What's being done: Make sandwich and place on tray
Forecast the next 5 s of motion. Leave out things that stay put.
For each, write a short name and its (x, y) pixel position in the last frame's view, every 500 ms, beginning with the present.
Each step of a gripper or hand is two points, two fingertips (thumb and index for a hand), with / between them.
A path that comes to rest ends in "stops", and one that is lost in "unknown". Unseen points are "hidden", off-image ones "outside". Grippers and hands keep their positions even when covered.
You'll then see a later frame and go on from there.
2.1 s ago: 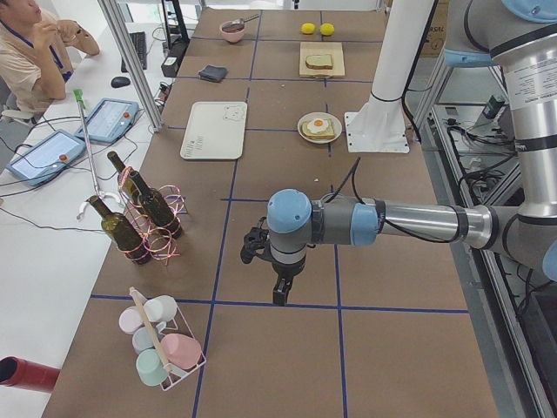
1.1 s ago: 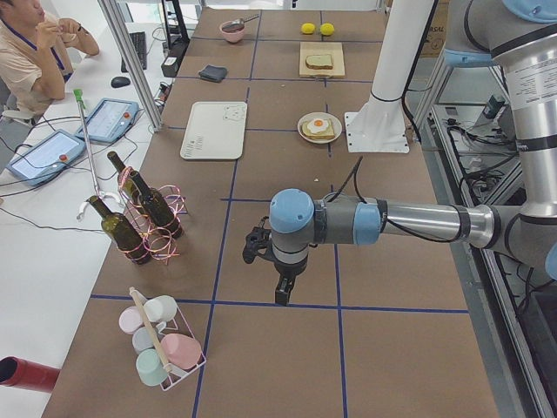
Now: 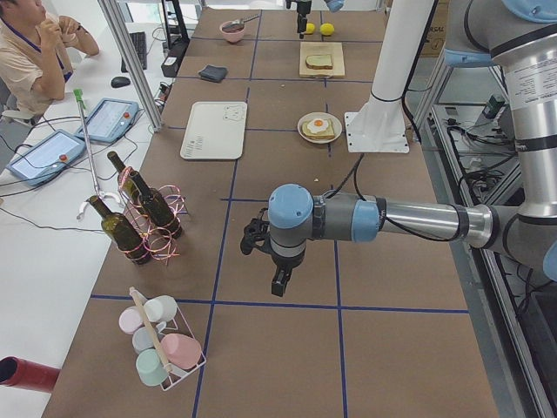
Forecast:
plain bread slice: (319, 62) (319, 62) (319, 62) (319, 62) (319, 62) (319, 62) (320, 63) (316, 73) (311, 86) (317, 107) (319, 117)
hand on the left: (47, 20)/(51, 16) (49, 20)/(54, 18) (50, 21)/(57, 20) (51, 21)/(59, 21) stops
robot's right gripper: (301, 40)/(299, 35) (310, 54)/(308, 49) (315, 57)/(313, 53) (317, 59)/(314, 56) (317, 60)/(315, 57) (316, 60)/(316, 59) (316, 58)/(316, 57) (314, 58)/(314, 58) (307, 77)/(307, 77) (316, 103)/(316, 103) (316, 112)/(316, 112)

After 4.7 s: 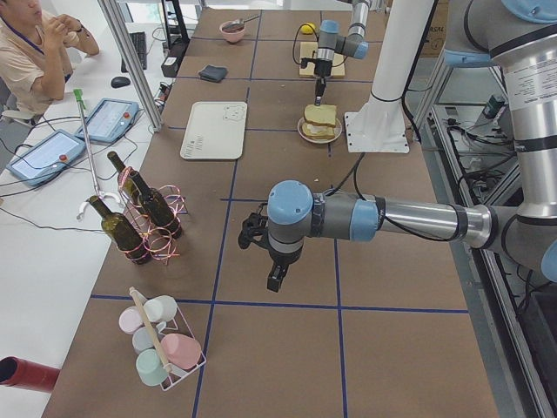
robot's left gripper: (277, 286)/(289, 257) (277, 287)/(289, 258) (277, 288)/(290, 259) (274, 284)/(287, 256) (244, 259)/(264, 236) (225, 221)/(247, 201) (250, 180)/(268, 159) (283, 162)/(291, 141) (311, 152)/(312, 133) (317, 150)/(316, 139) (318, 150)/(318, 140)
robot's right gripper: (317, 108)/(317, 108) (315, 114)/(315, 114) (313, 114)/(311, 113) (302, 101)/(301, 97) (283, 74)/(280, 66) (277, 41)/(273, 33) (291, 16)/(288, 8) (299, 11)/(297, 4) stops

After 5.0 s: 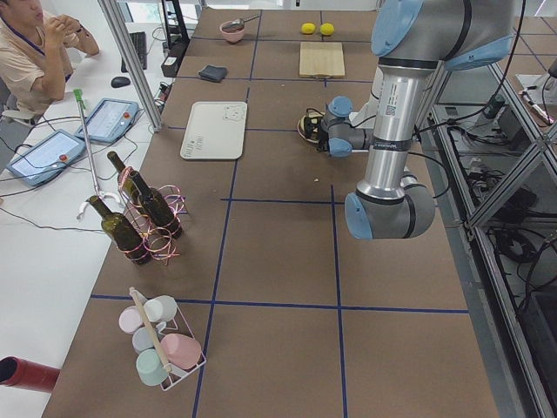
plain bread slice: (317, 124) (304, 115) (292, 107) (273, 100) (225, 100) (213, 114) (208, 121) stops
round cream plate: (319, 128) (307, 119) (294, 111) (276, 103) (228, 103) (217, 117) (212, 123) stops
bread slice with fried egg: (319, 129) (306, 120) (293, 112) (275, 104) (227, 104) (216, 118) (211, 124) stops
robot's left gripper: (318, 150)/(317, 140) (319, 145)/(319, 144) (316, 133)/(315, 133) (278, 119)/(278, 119) (228, 120)/(228, 120) (211, 133)/(212, 132) (211, 137)/(211, 133) (217, 140)/(222, 126) (243, 148)/(252, 130) (251, 212)/(266, 191) (275, 273)/(287, 245)

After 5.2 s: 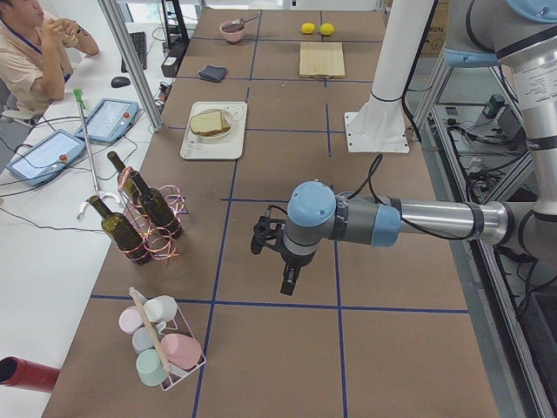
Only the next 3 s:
hand on the right: (62, 29)/(57, 23) (61, 28)/(57, 22) (62, 28)/(57, 22) (63, 26)/(59, 18) (65, 23)/(60, 13) stops
robot's left gripper: (286, 289)/(294, 258) (291, 301)/(297, 270) (294, 305)/(300, 273) stops

